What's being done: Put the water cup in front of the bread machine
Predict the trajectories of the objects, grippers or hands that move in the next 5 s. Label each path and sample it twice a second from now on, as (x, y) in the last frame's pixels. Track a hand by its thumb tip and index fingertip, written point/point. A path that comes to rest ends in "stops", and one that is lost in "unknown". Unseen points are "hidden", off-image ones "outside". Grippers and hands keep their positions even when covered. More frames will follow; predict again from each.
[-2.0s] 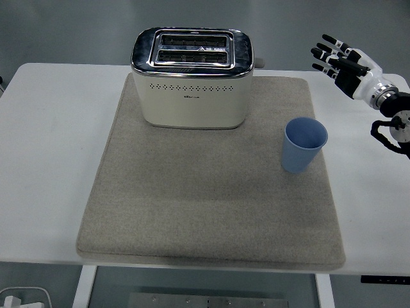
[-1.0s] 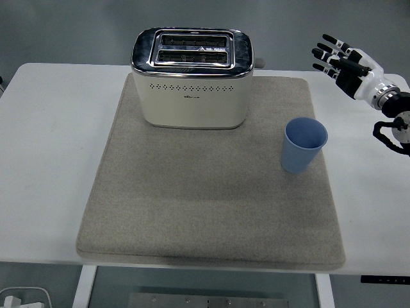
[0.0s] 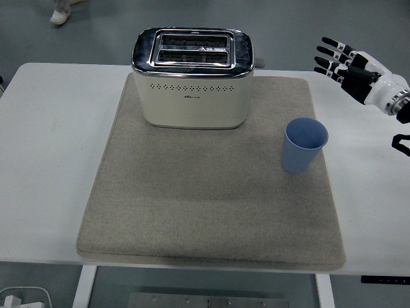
black and white robot hand: (338, 72)/(323, 39) (343, 84)/(338, 52) (348, 108)/(346, 74) (346, 132)/(341, 93) (332, 142)/(326, 102) (320, 148)/(315, 107) (310, 150)/(306, 109) (306, 148)/(303, 106) (306, 151)/(300, 109) (301, 155)/(296, 112) (292, 156)/(288, 113)

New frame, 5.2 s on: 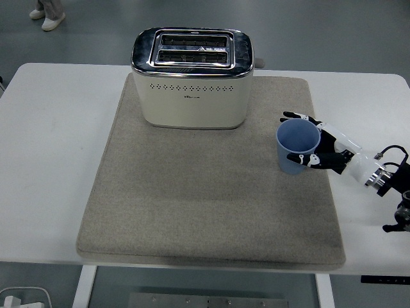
blue plastic cup: (297, 145) (297, 144) (289, 139) (273, 135) (235, 135) (201, 131) (188, 129) (195, 129) (196, 133) (195, 134) (190, 140)
black and white robot hand: (288, 157)/(284, 114) (287, 155)/(282, 116) (280, 150)/(273, 111) (265, 146)/(256, 107) (227, 147)/(217, 108) (191, 140)/(184, 103) (175, 136)/(173, 101) (181, 135)/(181, 102) (183, 139)/(183, 107) (182, 143)/(182, 108) (179, 147)/(179, 106)

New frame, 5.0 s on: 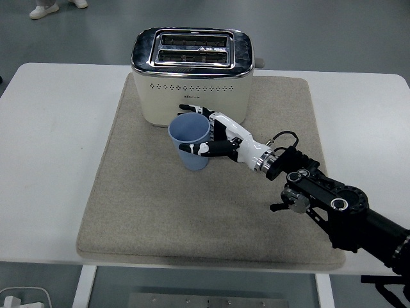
blue plastic cup: (190, 140) (189, 142) (191, 143) (196, 145) (196, 147) stops
black and white robot hand: (179, 147)/(179, 106) (178, 148)/(178, 108) (181, 149)/(180, 108) (188, 149)/(185, 109) (193, 153)/(187, 114) (198, 155)/(191, 116) (217, 153)/(210, 115) (239, 149)/(232, 110) (266, 133)/(264, 97) (287, 112)/(289, 81) (308, 97)/(301, 69)

